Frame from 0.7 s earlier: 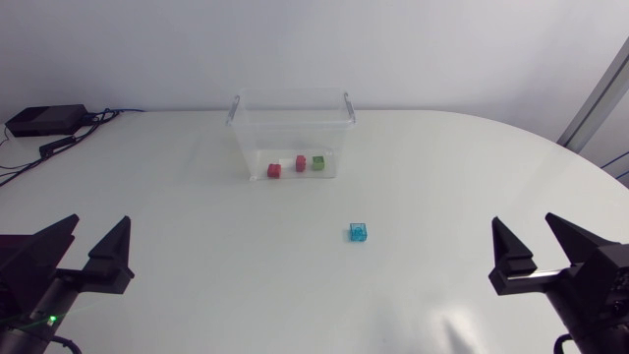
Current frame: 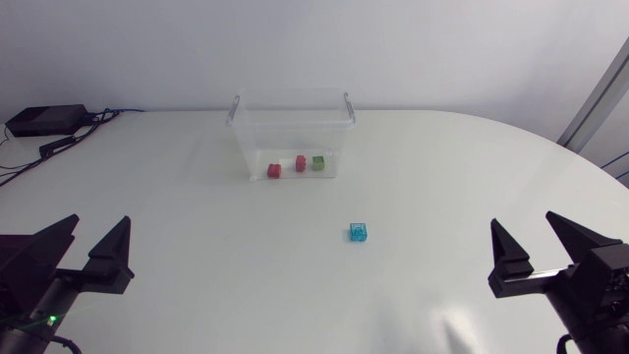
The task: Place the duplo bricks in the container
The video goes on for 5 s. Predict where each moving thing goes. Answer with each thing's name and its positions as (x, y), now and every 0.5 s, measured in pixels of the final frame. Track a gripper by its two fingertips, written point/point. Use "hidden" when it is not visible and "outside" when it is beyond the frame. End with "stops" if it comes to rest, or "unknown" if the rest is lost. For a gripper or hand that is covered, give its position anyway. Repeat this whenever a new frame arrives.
robot's right gripper: (484, 225)/(542, 218) (477, 227)/(531, 219) (445, 205)/(489, 208) (386, 227)/(429, 224) (358, 233)/(399, 230) (343, 237)/(382, 233) (341, 234)/(379, 231) (342, 236)/(378, 234) (345, 236)/(376, 234) (349, 235)/(369, 235) (351, 232)/(365, 232)

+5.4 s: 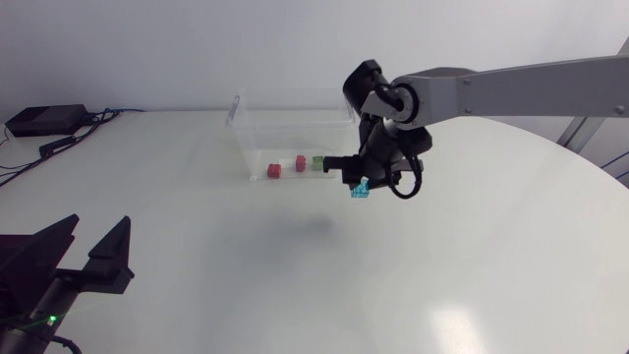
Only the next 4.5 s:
translucent blue duplo brick: (360, 189) (364, 117) (357, 86) hidden (319, 139) (323, 147) stops
robot's right gripper: (353, 192)/(367, 192) (359, 106)/(374, 108) (338, 82)/(352, 82) (305, 87)/(318, 86) (294, 87)/(328, 86) (325, 56)/(371, 57) (388, 95)/(442, 90) (458, 148)/(519, 136) (499, 193)/(561, 184) (491, 212)/(547, 210)

